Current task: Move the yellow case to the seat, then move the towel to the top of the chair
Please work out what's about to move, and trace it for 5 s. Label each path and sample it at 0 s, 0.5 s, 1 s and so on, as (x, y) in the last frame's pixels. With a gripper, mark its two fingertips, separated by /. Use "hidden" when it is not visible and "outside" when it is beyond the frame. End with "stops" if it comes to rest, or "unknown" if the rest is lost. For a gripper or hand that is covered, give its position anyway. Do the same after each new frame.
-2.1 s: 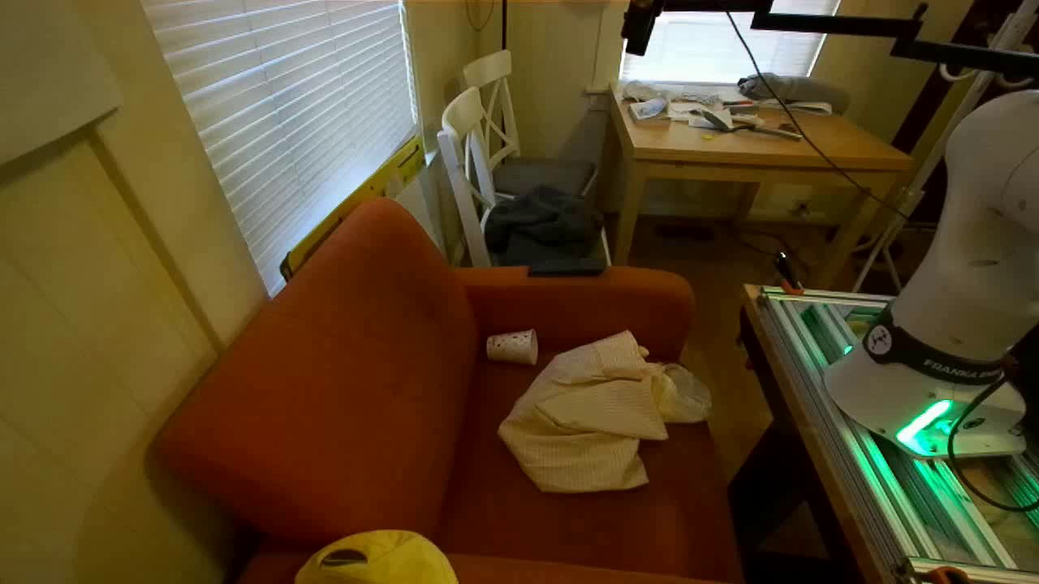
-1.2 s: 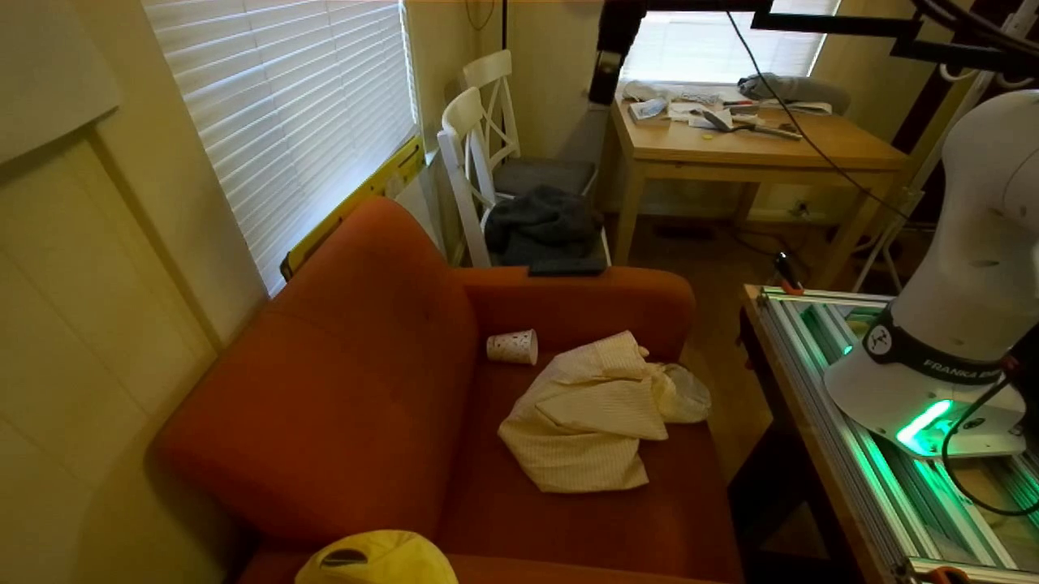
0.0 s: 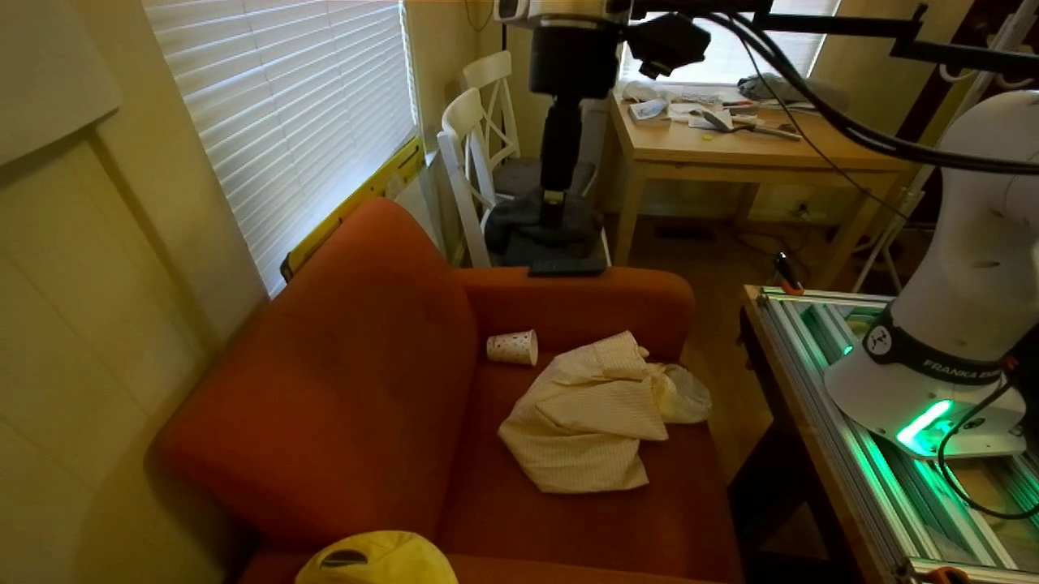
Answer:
yellow fabric case: (377, 568) (377, 568) (377, 568) (377, 568) (377, 568) (377, 568) (377, 568) (377, 568) (380, 567) (382, 566) (398, 559)
gripper: (552, 203)/(549, 224) (495, 295)/(484, 329) (477, 397)/(477, 447) (471, 409)/(472, 459) (464, 430)/(442, 488) (449, 476)/(416, 539) (430, 500)/(396, 564) (411, 526)/outside (392, 556)/(378, 582) (401, 559)/(394, 574) (421, 541)/(414, 556)

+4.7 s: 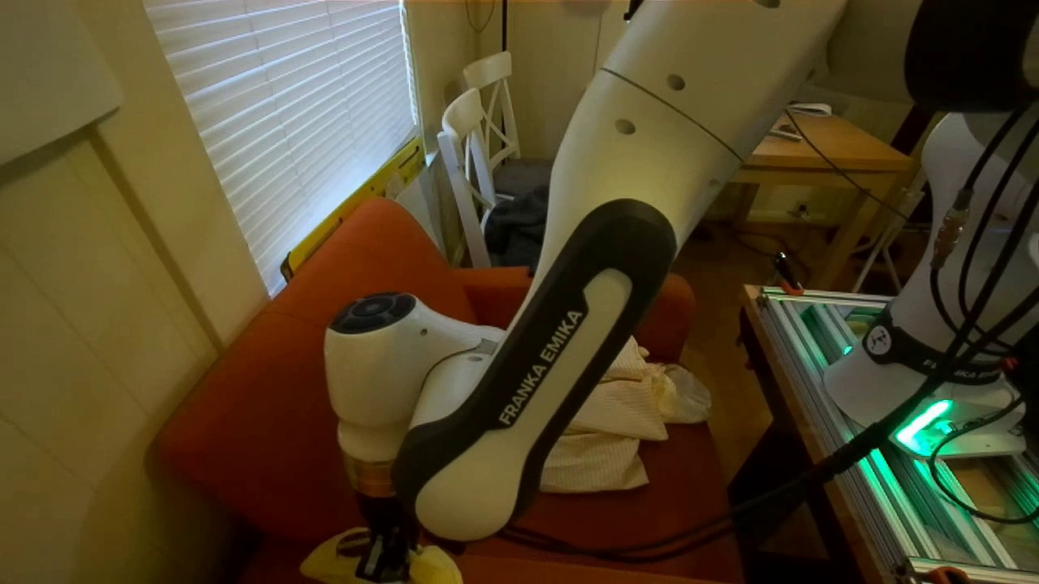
yellow fabric case: (383, 566) (407, 554) (454, 516) (496, 481) (492, 491) (487, 501) stops
gripper: (408, 557)/(401, 572) (430, 530)/(423, 544) (473, 494)/(466, 506) (496, 451)/(488, 460) (485, 423)/(475, 430) (483, 422)/(472, 428) (483, 415)/(447, 433) (509, 415)/(463, 440) (541, 391)/(501, 413) (551, 394)/(512, 415) (552, 400)/(513, 422)

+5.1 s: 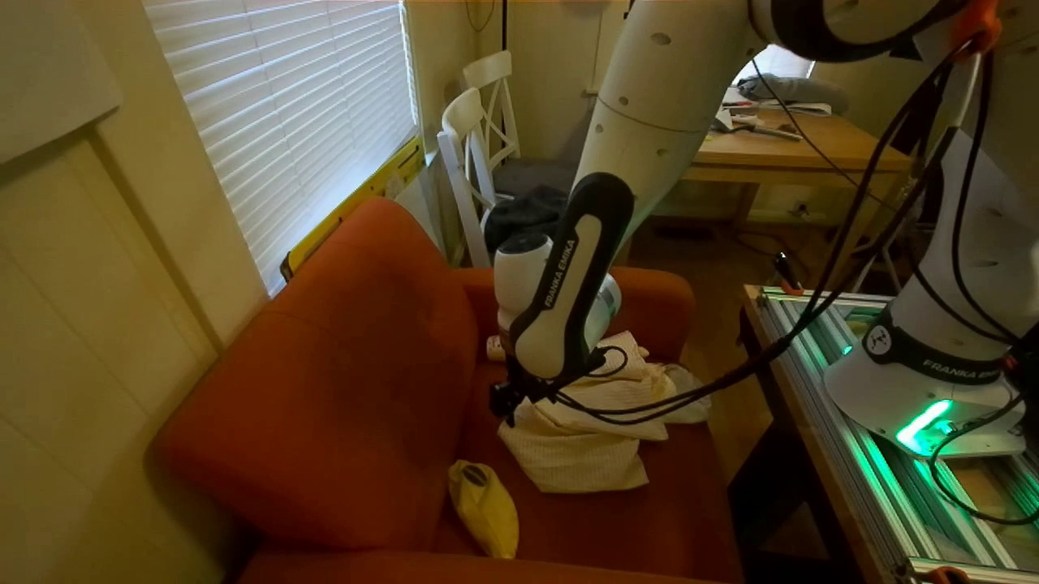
cream striped towel: (596, 414) (596, 414) (596, 414) (596, 414) (596, 415) (592, 420) (583, 436) (560, 460) (536, 477) (520, 484) (507, 492)
gripper: (550, 400)/(512, 422) (542, 403)/(507, 426) (536, 417)/(511, 437) (535, 437)/(528, 445) (540, 439)/(540, 440) (534, 440)/(534, 441) (518, 454)/(518, 455) (497, 474)/(497, 475) (472, 493)/(471, 495) (452, 492)/(452, 494) (435, 501)/(435, 503)

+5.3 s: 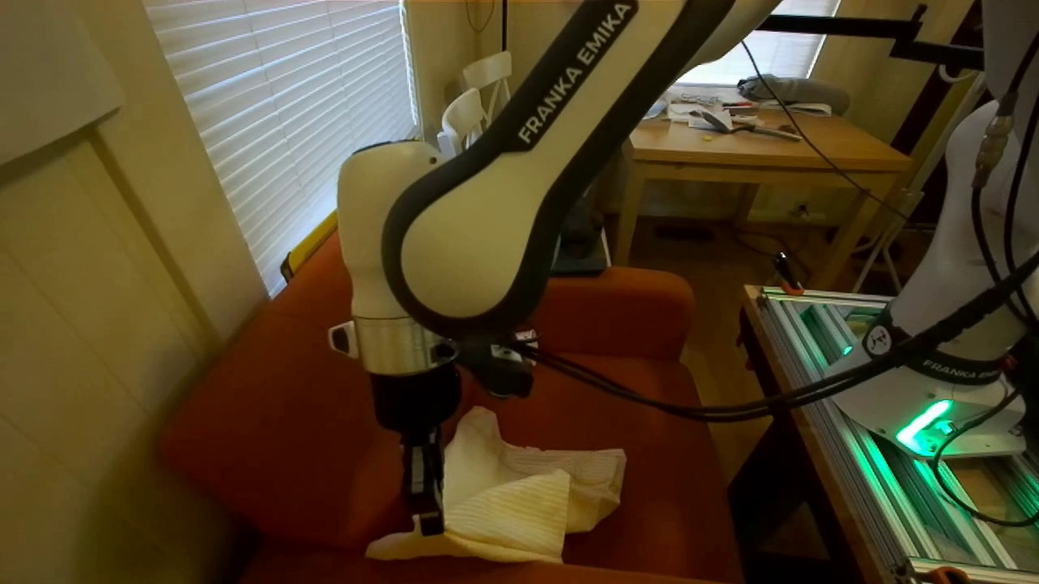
cream striped towel: (500, 500) (492, 512) (484, 525) (479, 534) (477, 541) stops
gripper: (434, 524)/(434, 525) outside outside outside outside outside outside outside outside (335, 540)/outside (390, 480)/(365, 544)

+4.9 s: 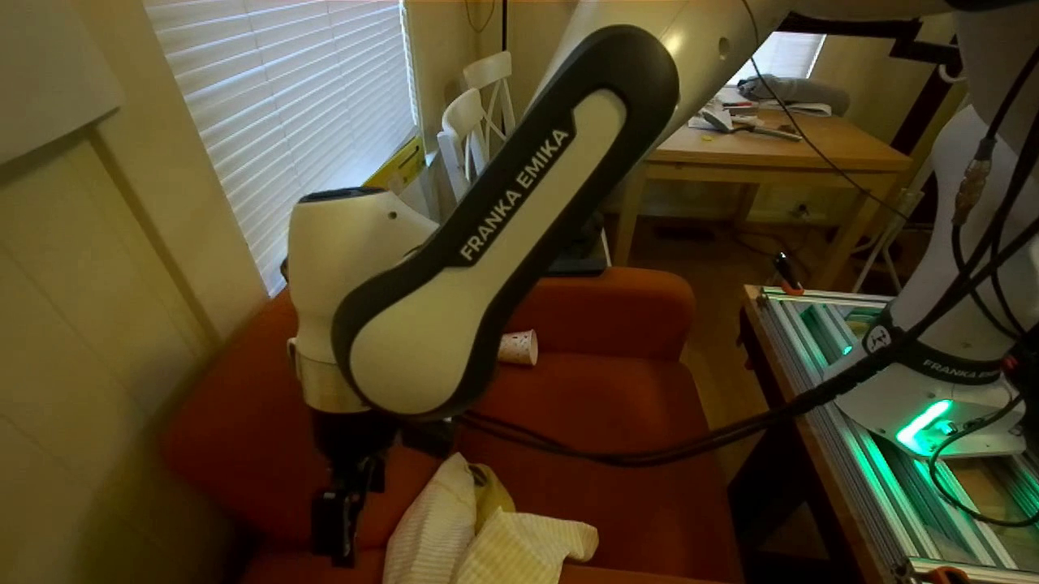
cream striped towel: (472, 543) (472, 543) (472, 543) (473, 545) (475, 547) (480, 547) (487, 543) (469, 531) (410, 513) (348, 482) (291, 441)
gripper: (375, 491)/(346, 558) (427, 470)/(407, 528) (454, 484)/(436, 540) (454, 514)/(435, 573) (445, 548)/outside (444, 552)/(439, 566) (457, 549)/(455, 556) (437, 529)/(435, 536) (387, 484)/(384, 491) (331, 425)/(327, 432) (283, 352)/(278, 358)

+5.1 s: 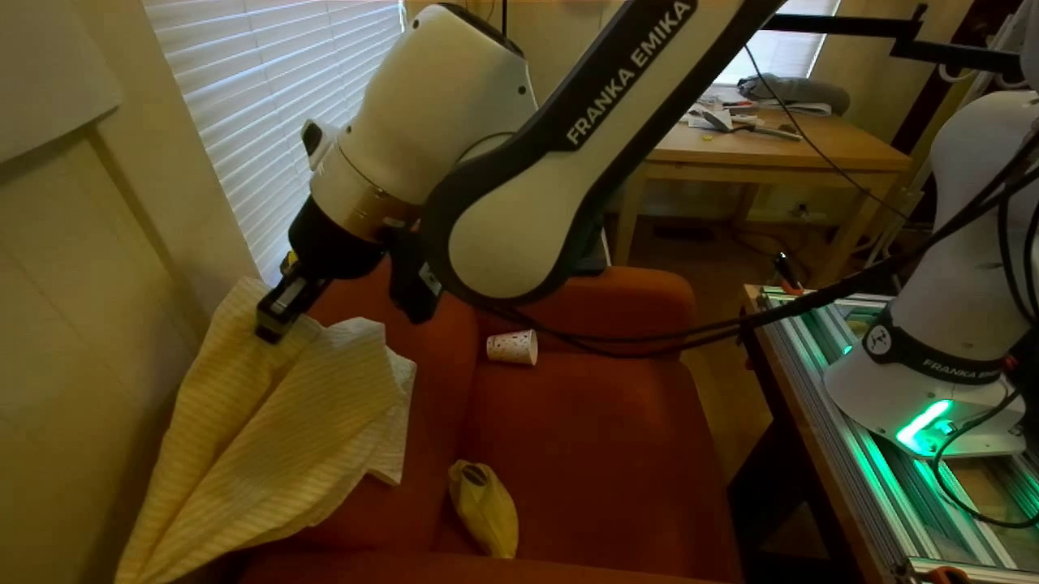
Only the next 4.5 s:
cream striped towel: (276, 430) (258, 405) stops
gripper: (272, 332)/(267, 337) (263, 297)/(257, 301) (258, 297)/(252, 302) (259, 304)/(253, 308) (258, 299)/(243, 309) (266, 292)/(224, 319) (262, 291)/(209, 330) (257, 266)/(202, 307) (289, 271)/(234, 309) (342, 282)/(290, 317)

